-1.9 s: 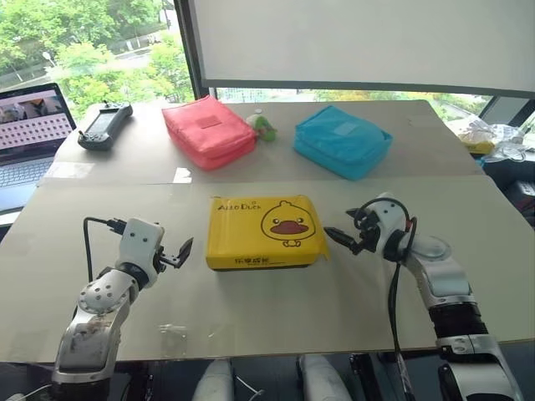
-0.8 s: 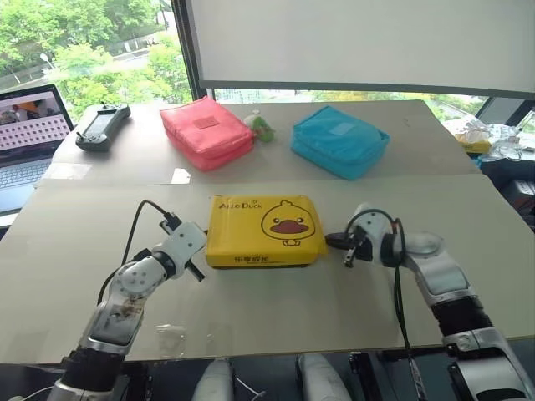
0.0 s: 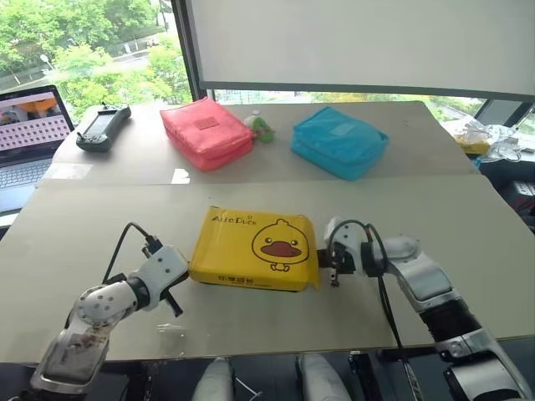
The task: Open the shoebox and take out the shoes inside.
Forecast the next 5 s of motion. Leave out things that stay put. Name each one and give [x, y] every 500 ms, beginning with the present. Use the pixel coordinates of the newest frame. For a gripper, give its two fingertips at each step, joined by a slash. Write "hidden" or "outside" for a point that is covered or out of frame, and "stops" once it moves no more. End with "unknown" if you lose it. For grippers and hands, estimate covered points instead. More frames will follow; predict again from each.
shoebox with yellow duck lid: [254, 250] [266, 251] [253, 252] [239, 234] [235, 216] [231, 223] [228, 226] [228, 226] [243, 218] [260, 225] [277, 233]
pink shoe with white sole: hidden hidden hidden [235, 256] [233, 255] [229, 255] [226, 256] [227, 261] [232, 134] [241, 143] [249, 152]
left gripper: [195, 268]/[192, 264] [190, 264]/[188, 261] [184, 265]/[178, 248] [182, 264]/[170, 226] [182, 266]/[168, 218] [173, 275]/[155, 232] [171, 281]/[151, 239] [171, 275]/[151, 232] [186, 274]/[166, 232] stops
right gripper: [307, 260]/[308, 256] [351, 292]/[353, 288] [317, 293]/[318, 289] [288, 233]/[289, 229] [260, 183]/[261, 173] [249, 241]/[250, 212] [234, 262]/[238, 235] [235, 265]/[240, 253] [251, 150]/[252, 145] [252, 157]/[254, 153] [253, 165]/[255, 161]

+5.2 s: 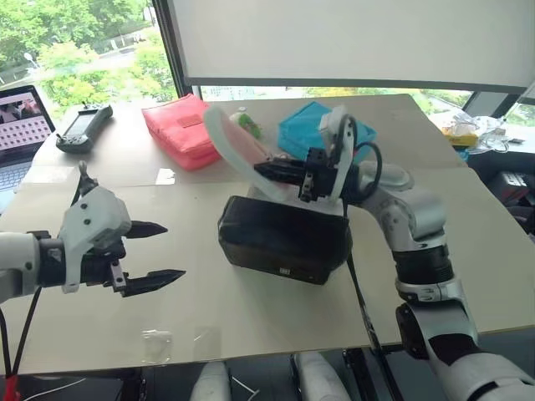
shoebox with yellow duck lid: [284, 236] [278, 235] [283, 230] [277, 237] [273, 251] [268, 265] [261, 266] [256, 265] [251, 261] [245, 258] [242, 259]
pink shoe with white sole: [252, 155] [308, 152] [407, 146] [401, 186] [402, 189] [404, 192] [408, 193] [408, 193] [402, 192] [394, 190] [394, 190]
pink shoe with white sole: hidden hidden hidden hidden hidden [267, 269] [265, 261] [263, 260] [257, 257] [250, 255] [248, 255]
left gripper: [186, 272]/[168, 230] [190, 266]/[173, 225] [198, 262]/[181, 221] [201, 258]/[186, 217] [202, 257]/[188, 216] [202, 256]/[189, 215] [202, 256]/[190, 216] [200, 258]/[187, 218] [198, 259]/[184, 219] [195, 258]/[182, 217] [195, 256]/[181, 215]
right gripper: [253, 168]/[255, 165] [306, 157]/[311, 152] [404, 154]/[408, 149] [377, 217]/[381, 212] [349, 259]/[352, 255] [321, 301]/[323, 297] [301, 264]/[301, 250] [261, 268]/[257, 232] [244, 267]/[238, 232] [237, 264]/[231, 237] [235, 261]/[231, 245]

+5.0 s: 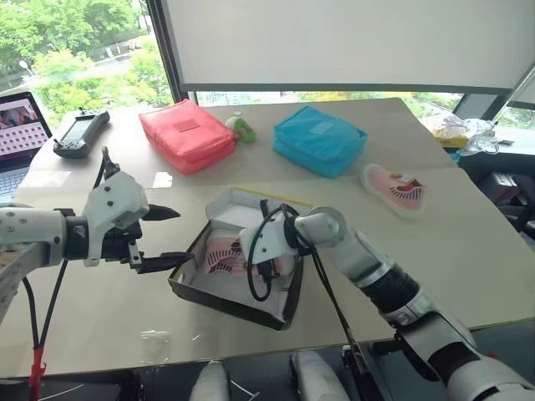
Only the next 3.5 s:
shoebox with yellow duck lid: [242, 259] [244, 257] [234, 258] [233, 258] [245, 248] [248, 247] [244, 245] [249, 236]
pink shoe with white sole: [394, 190] [399, 190] [387, 189] [388, 189] [401, 190] [406, 191] [398, 188] [396, 187]
pink shoe with white sole: [248, 255] [250, 256] [241, 253] [238, 251] [264, 212] [322, 157] [370, 203] [369, 204]
left gripper: [195, 256]/[181, 215] [187, 260]/[173, 219] [178, 266]/[165, 226] [179, 261]/[165, 221] [180, 261]/[169, 220] [184, 260]/[173, 221] [187, 255]/[178, 214] [188, 237]/[172, 199]
right gripper: [235, 261]/[231, 245] [227, 261]/[217, 237] [220, 259]/[208, 242] [212, 249]/[208, 243] [248, 187]/[250, 182] [315, 118]/[318, 113] [366, 173]/[372, 165] [364, 151]/[387, 125]

